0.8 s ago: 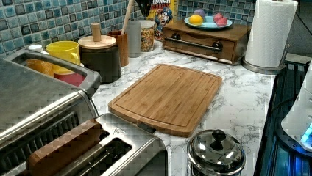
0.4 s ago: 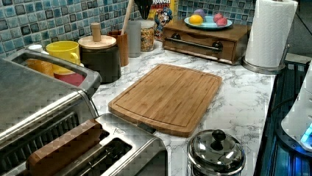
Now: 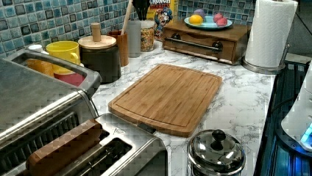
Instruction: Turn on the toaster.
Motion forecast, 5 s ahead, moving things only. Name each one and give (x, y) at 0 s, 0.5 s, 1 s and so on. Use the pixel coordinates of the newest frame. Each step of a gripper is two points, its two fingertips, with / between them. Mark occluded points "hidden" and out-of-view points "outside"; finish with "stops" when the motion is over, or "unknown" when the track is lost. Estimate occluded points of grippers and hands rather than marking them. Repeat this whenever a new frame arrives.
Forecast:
black robot gripper: (143, 19)/(140, 18) (129, 30)/(126, 29) (124, 42)/(120, 41) (121, 51)/(117, 50) (119, 60)/(116, 58) (133, 77)/(129, 75) (146, 97)/(141, 96) (149, 112)/(144, 110) (146, 118)/(141, 116) (141, 124)/(137, 123) (138, 132)/(134, 130)

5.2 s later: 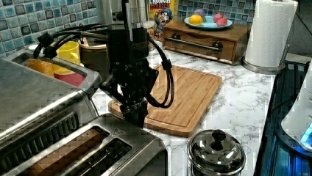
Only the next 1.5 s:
brown wooden toast slice: (68, 159) (68, 159) (69, 160) (70, 166)
black robot gripper: (138, 137)/(134, 135) (139, 136)/(135, 135) (141, 138)/(136, 136) (141, 145)/(136, 143)

